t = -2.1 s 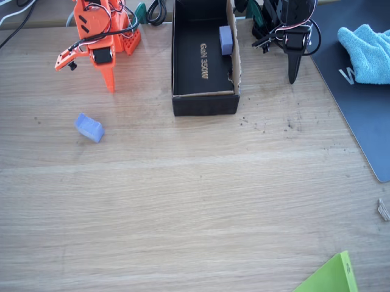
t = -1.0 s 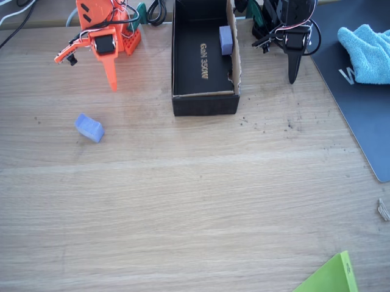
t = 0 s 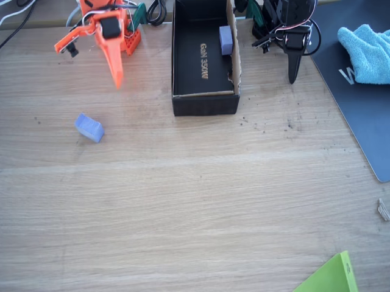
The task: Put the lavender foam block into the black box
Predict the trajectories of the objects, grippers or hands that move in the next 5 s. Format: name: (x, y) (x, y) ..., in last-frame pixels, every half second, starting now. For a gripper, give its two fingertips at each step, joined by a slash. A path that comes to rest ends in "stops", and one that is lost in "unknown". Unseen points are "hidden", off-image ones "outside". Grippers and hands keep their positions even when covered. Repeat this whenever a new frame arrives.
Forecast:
left gripper: (118, 89)/(120, 85) (116, 84)/(118, 81) (112, 82)/(113, 79) (97, 87)/(99, 84) (85, 88)/(87, 86) (76, 87)/(78, 84) (69, 87)/(73, 84) (68, 93)/(75, 84) (72, 100)/(81, 85) (80, 107)/(87, 88) (82, 111)/(89, 90)

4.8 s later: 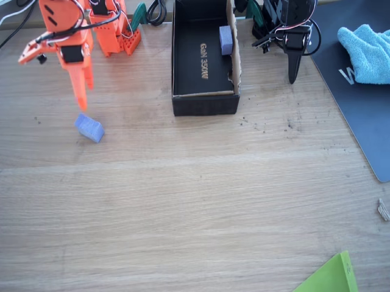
lavender foam block: (90, 128) (90, 128) (90, 128) (90, 128) (90, 128) (90, 128) (90, 128) (90, 128) (90, 128) (90, 127) (89, 116)
left gripper: (84, 111)/(91, 89) (79, 112)/(87, 91) (69, 112)/(81, 92) (70, 119)/(81, 97) (73, 126)/(83, 103) (73, 131)/(83, 108) (77, 135)/(86, 111) (80, 127)/(88, 103) (81, 133)/(89, 110) (85, 136)/(91, 117) (85, 124)/(89, 109)

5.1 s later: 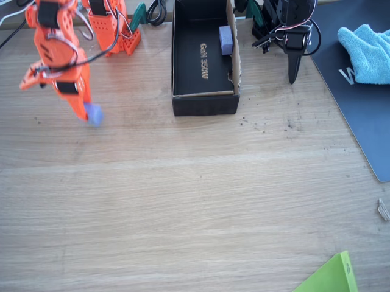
lavender foam block: (89, 113) (84, 87) (118, 70) (168, 37) (187, 22) (193, 19) (190, 50) (189, 62) stops
left gripper: (85, 120)/(89, 107) (82, 94)/(85, 81) (118, 76)/(117, 66) (174, 40)/(162, 37) (193, 23)/(181, 23) (199, 14)/(187, 15) (197, 15)/(189, 12) (160, 27)/(155, 23) (98, 44)/(99, 41) (92, 61)/(93, 58) (99, 77)/(101, 74)

